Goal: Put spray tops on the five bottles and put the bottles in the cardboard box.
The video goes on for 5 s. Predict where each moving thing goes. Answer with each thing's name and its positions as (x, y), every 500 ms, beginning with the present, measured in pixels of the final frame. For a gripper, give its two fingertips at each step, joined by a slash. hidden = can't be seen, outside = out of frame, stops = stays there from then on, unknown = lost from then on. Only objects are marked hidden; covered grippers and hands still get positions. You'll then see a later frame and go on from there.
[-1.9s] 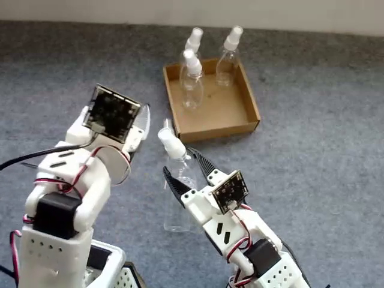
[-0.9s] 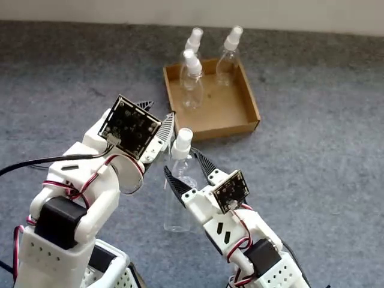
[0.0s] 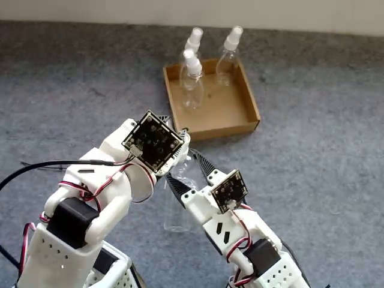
clear plastic bottle: (183, 174) (190, 172) (233, 123) (236, 96) (231, 84) (231, 85) (231, 86) (231, 87) stops
white spray top: (182, 146) (187, 142) (244, 96) (247, 66) (240, 53) (241, 55) (242, 56) (243, 58) (242, 59) (239, 62) (239, 62)
left gripper: (170, 116)/(187, 129) (143, 99)/(164, 110) (104, 114)/(118, 116) (96, 121)/(109, 121) (96, 124)/(109, 125) stops
right gripper: (165, 168)/(189, 148) (170, 164)/(197, 149) (216, 110)/(251, 106) (222, 82)/(254, 79) (218, 70)/(247, 66) (219, 71)/(247, 67) (220, 72)/(248, 67) (220, 73)/(254, 70) (221, 73)/(262, 70) (218, 76)/(260, 71) (199, 126)/(235, 118)

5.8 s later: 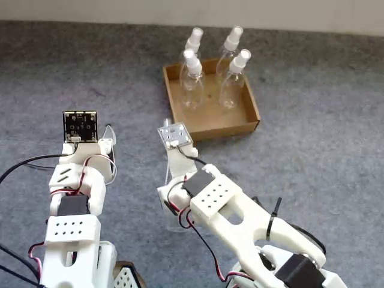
clear plastic bottle: (179, 201) (196, 196) (254, 201) (310, 178) (321, 178) hidden hidden hidden hidden hidden hidden
left gripper: (96, 124)/(109, 125) (97, 126)/(110, 127) (97, 126)/(110, 127) (97, 126)/(110, 127) (97, 126)/(110, 127) (97, 126)/(110, 127) (97, 126)/(110, 127) (97, 126)/(110, 127) (97, 126)/(110, 127) (99, 127)/(112, 128) (101, 129)/(114, 130)
right gripper: (169, 205)/(196, 193) (185, 203)/(208, 193) (244, 205)/(266, 197) (294, 182)/(321, 177) (305, 183)/(331, 178) (306, 179)/(332, 175) (303, 169)/(332, 167) (301, 168)/(330, 165) (297, 172)/(326, 167) (293, 172)/(321, 167) (286, 171)/(313, 166)

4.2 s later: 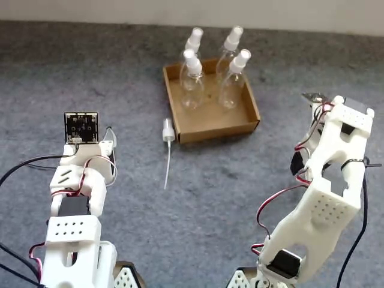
clear plastic bottle: hidden hidden hidden (269, 177) (259, 183) (252, 183) (235, 189) hidden hidden hidden hidden
white spray top: (168, 143) (168, 143) (168, 143) (168, 143) (168, 143) (168, 143) (168, 143) (168, 143) (166, 142) (151, 140) (137, 120)
left gripper: (97, 126)/(110, 127) (100, 128)/(113, 129) (101, 131)/(114, 132) (101, 135)/(113, 136) (75, 145)/(88, 144) (74, 140)/(91, 139) (108, 123)/(129, 125) (146, 124)/(167, 127) (156, 129)/(172, 131) (147, 128)/(160, 130) (133, 109)/(148, 111)
right gripper: (295, 173)/(324, 168) (292, 171)/(320, 167) (276, 171)/(303, 167) (252, 172)/(278, 167) (242, 178)/(269, 173) (235, 181)/(261, 174) (218, 196)/(243, 184) (225, 214)/(248, 201) (223, 214)/(246, 202) (223, 214)/(246, 202) (207, 198)/(230, 185)

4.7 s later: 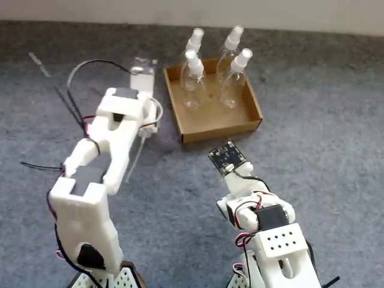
white spray top: (143, 139) (133, 108) (123, 78) (194, 79) (211, 75) (209, 73) (208, 72) (206, 70) (201, 67) (214, 71) (212, 83)
left gripper: (140, 127)/(152, 129) (128, 98)/(146, 100) (116, 68)/(140, 70) (189, 68)/(212, 76) (205, 62)/(230, 71) (203, 61)/(229, 70) (201, 59)/(227, 68) (199, 58)/(225, 67) (195, 53)/(220, 62) (208, 58)/(235, 68) (206, 71)/(230, 80)
right gripper: (223, 214)/(246, 202) (197, 188)/(220, 174) (170, 161)/(193, 146) (168, 154)/(194, 134) (172, 155)/(198, 136) stops

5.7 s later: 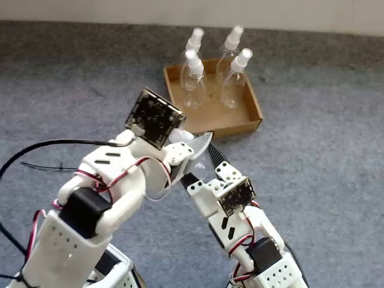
clear plastic bottle: (196, 166) (196, 166) (196, 166) (196, 166) (196, 166) (195, 162) (192, 146) (190, 129) (185, 117) (169, 126) (170, 133)
white spray top: (183, 138) (184, 139) (183, 137) (183, 136) (184, 137) (188, 134) (186, 113) (183, 91) (178, 75) (160, 83) (164, 94)
left gripper: (185, 117)/(212, 132) (161, 107)/(190, 119) (165, 107)/(194, 119) (165, 104)/(194, 115) (147, 101)/(177, 112) (154, 109)/(183, 121) (145, 119)/(176, 131) (137, 129)/(168, 141) (131, 138)/(163, 149) (137, 139)/(167, 155) (142, 137)/(170, 155)
right gripper: (173, 156)/(199, 136) (173, 156)/(197, 134) (172, 155)/(197, 134) (172, 155)/(197, 135) (172, 153)/(197, 135) (172, 149)/(198, 132) (171, 131)/(197, 117) (169, 113)/(196, 101) (165, 100)/(193, 91) (148, 110)/(177, 100) (151, 119)/(179, 107)

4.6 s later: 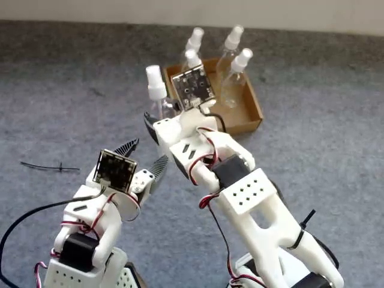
clear plastic bottle: (166, 127) (171, 133) (180, 129) (194, 110) (201, 112) (203, 114) (199, 116) (196, 118) stops
white spray top: (157, 85) (165, 94) (176, 90) (193, 70) (201, 76) (204, 81) (198, 86) (195, 88) (196, 88) (199, 88) (200, 93)
left gripper: (139, 139)/(167, 156) (142, 137)/(170, 154) (140, 135)/(170, 150) (133, 134)/(166, 143) (134, 136)/(163, 143) stops
right gripper: (145, 112)/(174, 101) (152, 119)/(181, 108) (161, 115)/(189, 104) (179, 96)/(207, 88) (186, 96)/(213, 90) (189, 98)/(215, 93) (185, 101)/(211, 96) (182, 104)/(208, 99) (183, 104)/(211, 98) (182, 103)/(217, 96) (185, 101)/(221, 94)

